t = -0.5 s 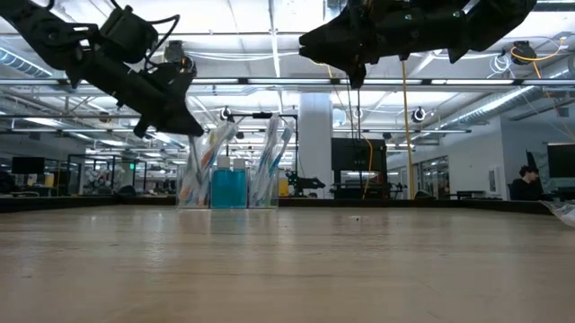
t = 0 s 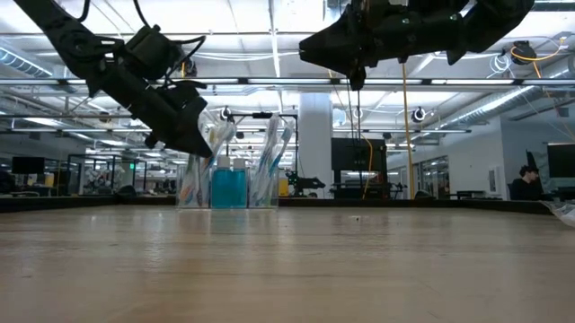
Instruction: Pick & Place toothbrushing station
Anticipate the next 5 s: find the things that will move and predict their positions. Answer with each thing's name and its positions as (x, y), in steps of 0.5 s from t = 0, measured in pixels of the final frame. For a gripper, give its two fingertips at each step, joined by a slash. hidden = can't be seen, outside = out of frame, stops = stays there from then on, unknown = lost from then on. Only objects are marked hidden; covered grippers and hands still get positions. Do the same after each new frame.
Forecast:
wrapped white toothbrush: (568, 214) (568, 214) (568, 214) (568, 214) (568, 214) (568, 214) (572, 209) (567, 215) (563, 218) (560, 220) (557, 221)
robot's left gripper: (209, 154)/(211, 153) (205, 159)/(211, 158) (194, 133)/(202, 130) (179, 113)/(186, 109) (184, 101)/(189, 96) (187, 100)/(190, 94) (184, 105)/(188, 100) stops
robot's right gripper: (300, 47)/(301, 56) (308, 80)/(308, 84) (307, 76)/(306, 80) (304, 53)/(304, 64) (308, 24)/(309, 44) (517, 157)/(529, 168) outside (554, 193)/(573, 203) outside (562, 217)/outside (543, 220)/(560, 228)

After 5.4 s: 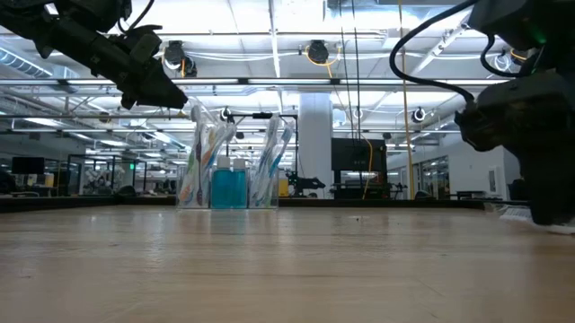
wrapped white toothbrush: (557, 222) (498, 192) (376, 97) (291, 66) (272, 111) (265, 148) (264, 160) stops
robot's left gripper: (184, 106)/(187, 100) (184, 106)/(187, 100) (184, 106)/(187, 101) (187, 99)/(191, 94) (187, 77)/(191, 72) (185, 84)/(189, 79) (184, 86)/(188, 81) (183, 90)/(186, 85) (157, 78)/(158, 73) (149, 62)/(149, 61) (154, 72)/(154, 72)
robot's right gripper: (542, 226)/(552, 232) (487, 215)/(489, 216) (311, 31)/(311, 31) (305, 12)/(305, 12) (267, 70)/(267, 70) (267, 112)/(267, 112) (269, 135)/(269, 135) (267, 128)/(274, 129) (326, 76)/(328, 78) (396, 68)/(396, 68) (424, 87)/(424, 87)

